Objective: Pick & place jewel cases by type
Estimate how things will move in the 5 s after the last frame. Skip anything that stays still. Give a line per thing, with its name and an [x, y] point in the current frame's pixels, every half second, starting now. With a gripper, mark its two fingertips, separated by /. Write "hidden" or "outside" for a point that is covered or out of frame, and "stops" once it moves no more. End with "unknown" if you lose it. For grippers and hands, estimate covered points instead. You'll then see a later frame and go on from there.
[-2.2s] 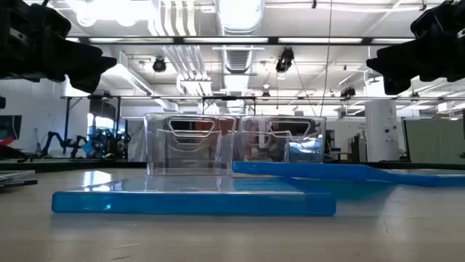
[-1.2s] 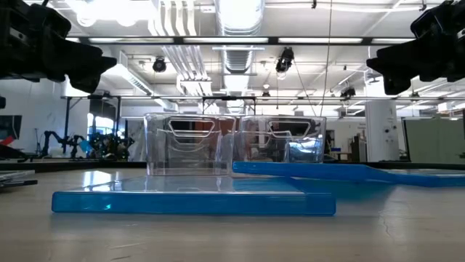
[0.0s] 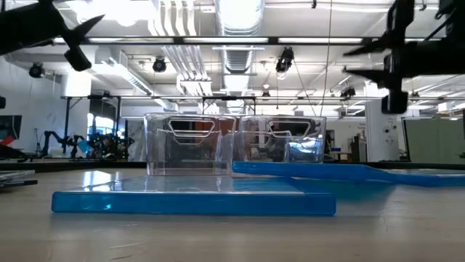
blue plastic disc case: [312, 172] [312, 172] [312, 172] [306, 171] [295, 171] [278, 169] [248, 168] [248, 172] [248, 172] [243, 171] [235, 171]
blue plastic disc case: [421, 178] [421, 178] [421, 178] [421, 178] [421, 178] [417, 177] [411, 175] stops
clear plastic bin: [190, 144] [190, 144] [190, 144] [190, 144] [192, 140] [195, 129] [190, 142] [187, 143] stops
robot's left gripper: [105, 17]/[97, 0] [120, 44]/[118, 26] [127, 94]/[127, 77] [183, 76]/[181, 65] [225, 135]/[225, 130] [239, 162]/[239, 160] [228, 138]/[228, 135] [208, 125]/[208, 124] [197, 141]/[201, 139] [196, 155]/[197, 157] [188, 123]/[194, 122]
robot's right gripper: [340, 60]/[340, 73] [405, 104]/[430, 118] [359, 142]/[403, 163] [352, 171]/[402, 199] [318, 175]/[354, 204] [303, 157]/[330, 184] [291, 135]/[301, 150] [290, 148]/[312, 170] [280, 166]/[316, 197] [259, 158]/[290, 187] [260, 160]/[290, 186]

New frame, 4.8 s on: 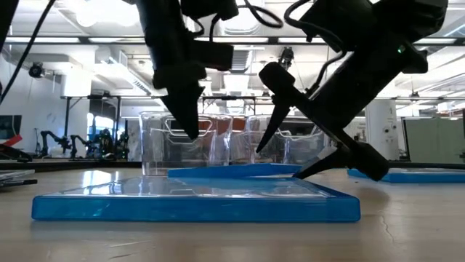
blue plastic disc case: [235, 171] [235, 171] [244, 154] [254, 137] [279, 108] [283, 95] [277, 144] [282, 169] [286, 169] [289, 169] [291, 169]
clear plastic bin: [186, 143] [186, 143] [183, 144] [180, 144] [178, 144] [178, 144] [178, 144] [178, 144] [188, 145] [199, 145] [201, 146]
robot's left gripper: [196, 127]/[199, 129] [181, 149]/[189, 149] [189, 162]/[196, 162] [195, 150]/[201, 149] [197, 110]/[203, 111] [163, 67]/[171, 66] [102, 91]/[115, 87] [94, 127]/[108, 122] [125, 145]/[136, 139] [160, 150]/[169, 144] [144, 105]/[152, 101]
robot's right gripper: [259, 158]/[288, 185] [261, 161]/[290, 187] [246, 147]/[267, 169] [248, 139]/[254, 145] [304, 73]/[306, 75] [293, 84]/[294, 86] [277, 128]/[283, 133] [285, 98]/[299, 105] [300, 78]/[315, 87] [297, 74]/[313, 85] [382, 97]/[388, 103]

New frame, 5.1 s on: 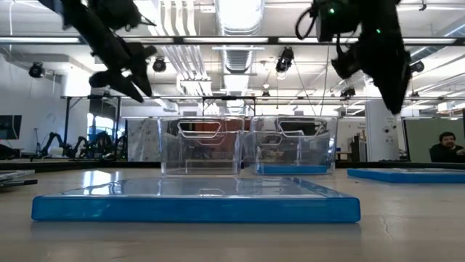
blue plastic disc case: [411, 175] [409, 176] [398, 178] [382, 184] [367, 184] [352, 185] [301, 184] [243, 184] [261, 186] [261, 186] [246, 182]
blue plastic disc case: [198, 199] [198, 199] [196, 199] [182, 200] [157, 201] [131, 202] [103, 203] [98, 203] [96, 203] [96, 203] [78, 203]
robot's left gripper: [141, 98]/[149, 93] [134, 96]/[142, 91] [134, 95]/[141, 89] [122, 90]/[128, 81] [126, 94]/[131, 80] [157, 114]/[161, 99] [174, 135]/[178, 126] [183, 169]/[190, 161] [186, 127]/[193, 119] [167, 149]/[172, 139] [178, 180]/[185, 173]
robot's right gripper: [393, 111]/[398, 115] [402, 157]/[407, 157] [371, 162]/[382, 176] [294, 145]/[308, 175] [303, 127]/[309, 141] [416, 156]/[433, 166] [355, 166]/[382, 192] [276, 150]/[291, 182] [308, 123]/[325, 146] [295, 153]/[318, 172] [287, 164]/[310, 183]

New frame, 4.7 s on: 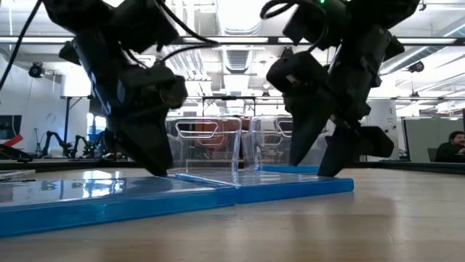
blue plastic disc case: [261, 186] [236, 179] [244, 175] [215, 158] [213, 171] [225, 188] [211, 182] [213, 180] [229, 183] [246, 186] [241, 135]
blue plastic disc case: [96, 203] [66, 204] [53, 204] [41, 204] [33, 204] stops
robot's left gripper: [169, 167]/[176, 159] [180, 182]/[187, 176] [178, 184]/[185, 177] [176, 185]/[183, 180] [181, 182]/[189, 176] [175, 186]/[181, 180] [168, 190]/[173, 185] [167, 188]/[171, 183] [184, 177]/[189, 170] [191, 187]/[197, 181] [169, 207]/[172, 203]
robot's right gripper: [294, 169]/[318, 186] [279, 150]/[300, 174] [262, 121]/[282, 147] [243, 100]/[263, 131] [267, 127]/[290, 152] [286, 180]/[315, 199] [244, 171]/[271, 192] [220, 91]/[239, 116] [272, 112]/[296, 132] [288, 181]/[320, 199] [236, 99]/[258, 124]

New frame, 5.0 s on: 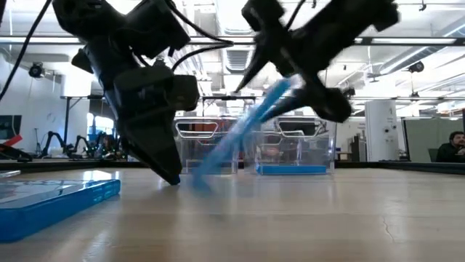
blue plastic disc case: [241, 135] [258, 141] [269, 148] [281, 155] [292, 162] stops
blue plastic disc case: [33, 204] [33, 204] [33, 204] [33, 204] [33, 204] [64, 198] [96, 193] [128, 188] [124, 188] [117, 178] [154, 142]
robot's left gripper: [169, 207]/[172, 203] [180, 200]/[184, 195] [152, 140]/[153, 133] [97, 103]/[93, 87] [27, 114]/outside [72, 147]/[17, 149] [192, 162]/[194, 157] [111, 149]/[106, 148] [96, 180]/[88, 175] [90, 189]/[77, 184] [104, 178]/[91, 171]
robot's right gripper: [236, 99]/[258, 124] [227, 115]/[250, 140] [283, 78]/[284, 79] [279, 104]/[286, 111] [315, 75]/[327, 86] [323, 69]/[337, 79] [320, 68]/[342, 80] [230, 123]/[264, 150] [168, 184]/[205, 212] [162, 128]/[192, 151] [155, 104]/[180, 128]

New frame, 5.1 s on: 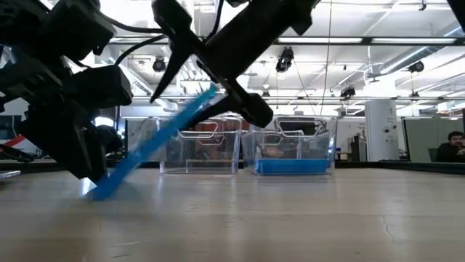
blue plastic disc case: [151, 143] [203, 106] [280, 102] [286, 134] [291, 149] [293, 156] stops
slim clear jewel case: [7, 175] [7, 175] [7, 175] [7, 175] [7, 175] [55, 179] [105, 184] [106, 184] [108, 185] [110, 186] [106, 176]
robot's left gripper: [107, 180]/[94, 173] [86, 157]/[75, 149] [99, 108]/[100, 94] [41, 136]/[45, 124] outside [72, 170]/[63, 177] [155, 125]/[157, 126] [86, 171]/[89, 171] [78, 186]/[81, 182] [65, 184]/[63, 173] [49, 193]/[41, 187]
robot's right gripper: [153, 104]/[179, 129] [205, 80]/[207, 81] [278, 88]/[281, 90] [291, 108]/[305, 114] [298, 80]/[312, 87] [263, 39]/[274, 50] [259, 44]/[277, 65] [233, 47]/[262, 86] [131, 134]/[164, 174] [147, 177]/[175, 205] [128, 100]/[152, 127]

